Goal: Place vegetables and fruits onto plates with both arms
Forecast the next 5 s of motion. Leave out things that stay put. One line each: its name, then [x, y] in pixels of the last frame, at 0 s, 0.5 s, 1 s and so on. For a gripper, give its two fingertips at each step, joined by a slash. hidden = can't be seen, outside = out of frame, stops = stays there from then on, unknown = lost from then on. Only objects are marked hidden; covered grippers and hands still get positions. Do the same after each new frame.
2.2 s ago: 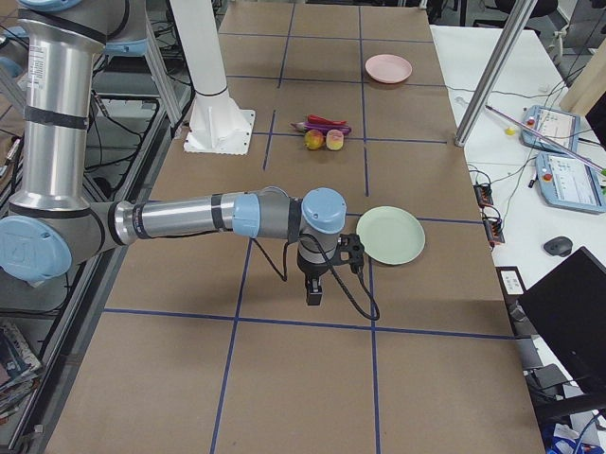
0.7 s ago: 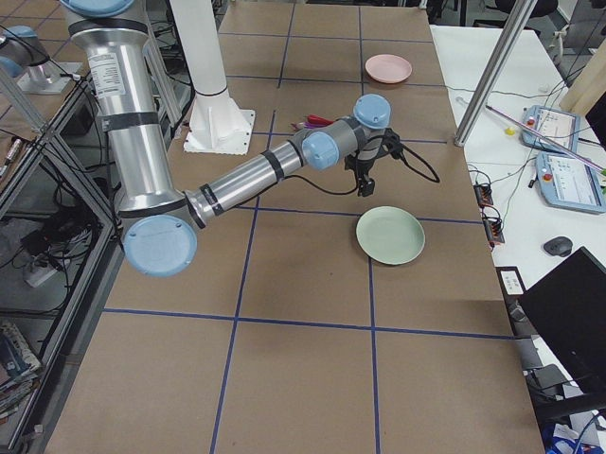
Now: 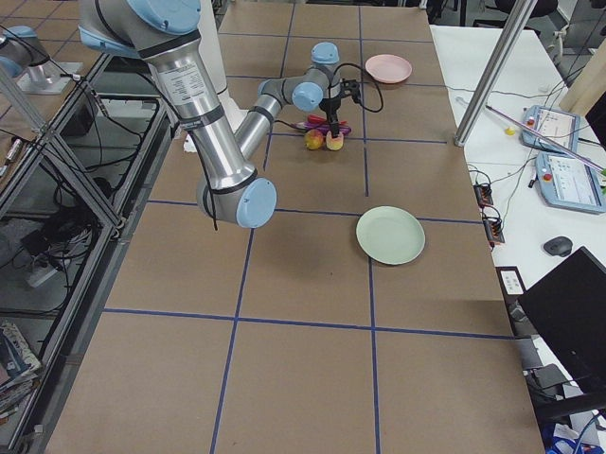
red-yellow pomegranate: [313, 140] [313, 140] [313, 140] [314, 140] [328, 139] [342, 139] [357, 144] [383, 190] [388, 220] [382, 241] [380, 246]
robot's right gripper: [330, 120]/[335, 138] [320, 120]/[325, 135] [316, 127]/[320, 141] [314, 130]/[319, 143] [314, 132]/[318, 144] [323, 118]/[326, 131] [361, 133]/[368, 147] [387, 176]/[399, 192] [387, 221]/[399, 238] [383, 231]/[394, 249] [386, 216]/[399, 237]

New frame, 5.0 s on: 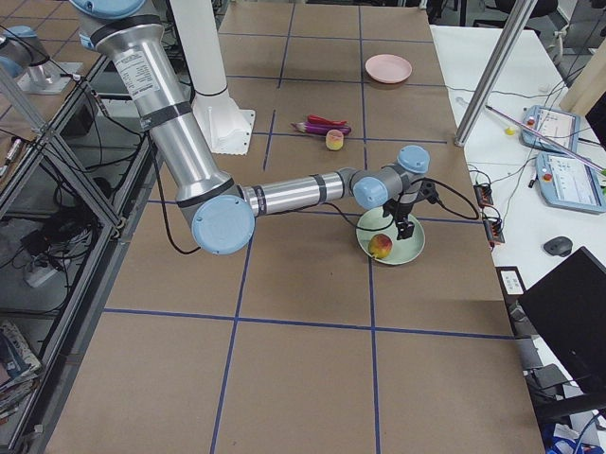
pink-yellow peach: [334, 140] [334, 140] [334, 140] [334, 140] [335, 139] [337, 138] [342, 137] [367, 142] [384, 182] [391, 208] [388, 215]
robot's right gripper: [386, 216]/[399, 237] [379, 168]/[391, 187] [352, 131]/[357, 149] [335, 125]/[336, 140] [329, 130]/[330, 144] [330, 132]/[331, 143] [334, 130]/[335, 141] [359, 135]/[362, 146] [381, 174]/[388, 187] [380, 210]/[388, 224] [382, 206]/[393, 226]

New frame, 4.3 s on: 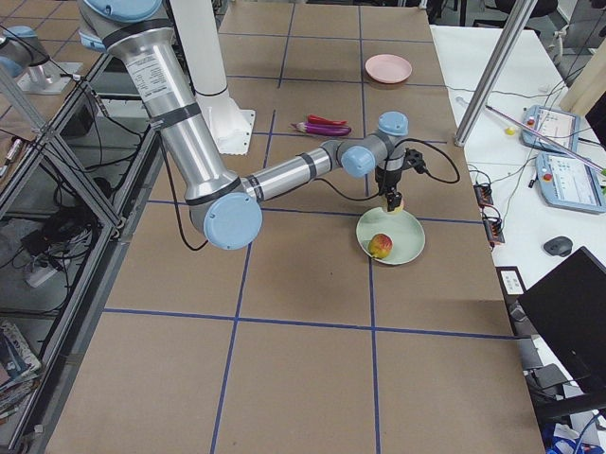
pink-yellow peach: [393, 204] [390, 211] [387, 218] [383, 225] stops
robot's left gripper: outside outside outside outside outside outside [346, 28]/[341, 34] [333, 73]/[331, 81] [327, 111]/[328, 122] [323, 124]/[324, 137] [322, 129]/[322, 137]
robot's right gripper: [382, 195]/[390, 209] [380, 212]/[389, 229] [390, 202]/[400, 223] [394, 236]/[405, 263] [355, 281]/[362, 313] [327, 282]/[331, 314] stops

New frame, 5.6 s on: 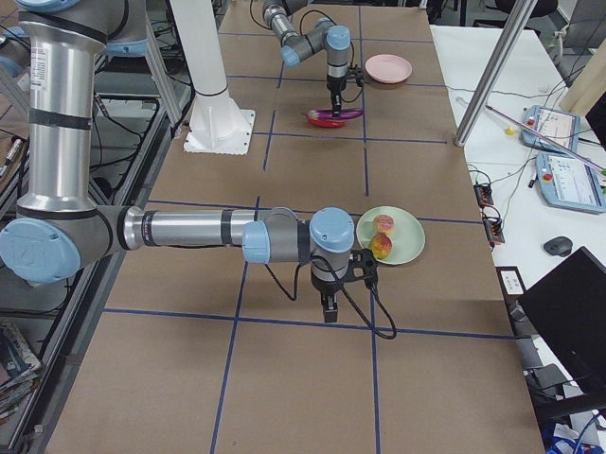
purple eggplant: [335, 114] [361, 89] [386, 64] [387, 67] stops
red chili pepper: [326, 122] [326, 122] [326, 122] [326, 122] [326, 122] [326, 122] [326, 122] [326, 122] [334, 112] [358, 85] [382, 58]
robot's left gripper: [335, 113]/[335, 117] [366, 78]/[366, 81] [385, 62]/[385, 66] [386, 63]/[386, 69] [386, 61]/[388, 71] [357, 89]/[360, 99] [328, 109]/[327, 121] [316, 117]/[314, 127] [320, 118]/[319, 121] [351, 86]/[352, 90] [377, 56]/[377, 59]

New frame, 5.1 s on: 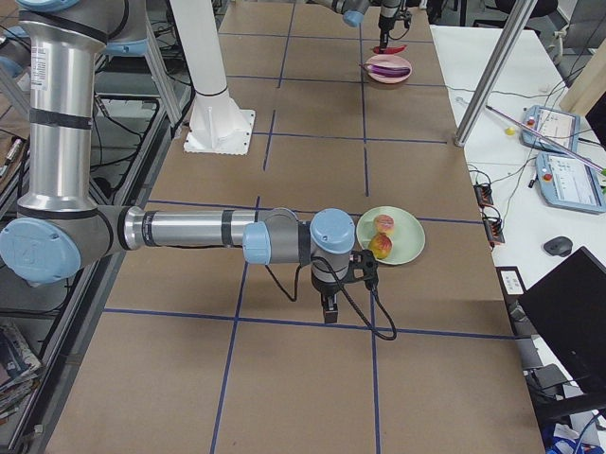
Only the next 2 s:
red chili pepper: [389, 50] [390, 61] stops
robot's left gripper: [379, 51]/[379, 55] [380, 46]/[380, 55] [375, 32]/[373, 40] [366, 0]/[362, 7] outside

